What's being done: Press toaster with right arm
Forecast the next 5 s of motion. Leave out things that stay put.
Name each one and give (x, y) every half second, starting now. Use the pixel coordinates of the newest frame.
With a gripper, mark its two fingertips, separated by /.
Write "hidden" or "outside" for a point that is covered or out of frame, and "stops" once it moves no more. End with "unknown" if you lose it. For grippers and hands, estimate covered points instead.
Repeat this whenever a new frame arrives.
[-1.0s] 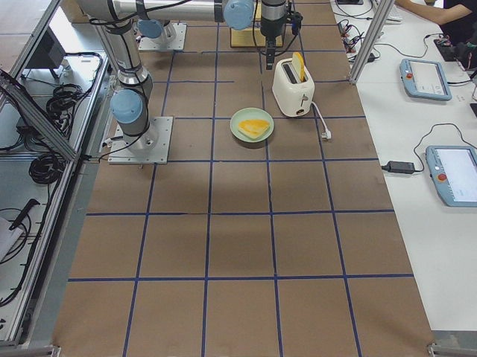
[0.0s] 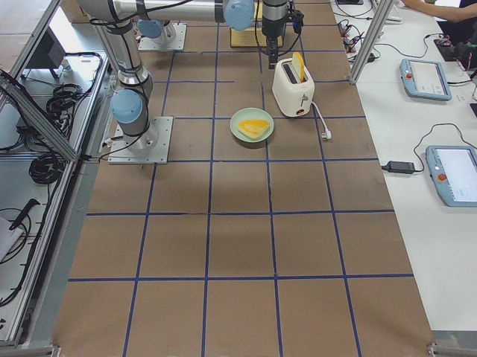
robot gripper: (271, 68)/(272, 66) (277, 70)/(278, 68) (283, 72)/(284, 70) (292, 79)/(294, 77) (304, 91)/(305, 89) (307, 96)/(309, 95) (310, 101)/(311, 99) (308, 102)/(309, 100) (307, 104)/(308, 103) (306, 107)/(308, 106) (306, 111)/(307, 109)

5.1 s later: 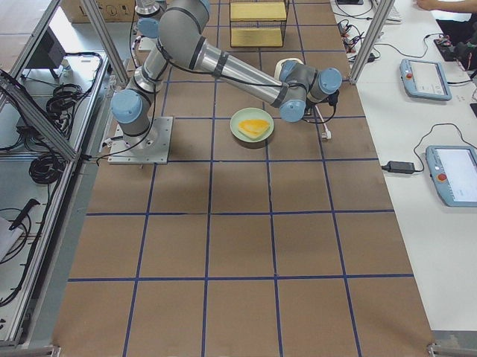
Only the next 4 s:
robot gripper: (306, 112)/(307, 110) (307, 108)/(309, 106) (309, 104)/(311, 102) (304, 95)/(306, 94) (292, 82)/(294, 80) (280, 68)/(282, 67) (270, 66)/(271, 64) (259, 67)/(261, 65) (251, 68)/(253, 66)

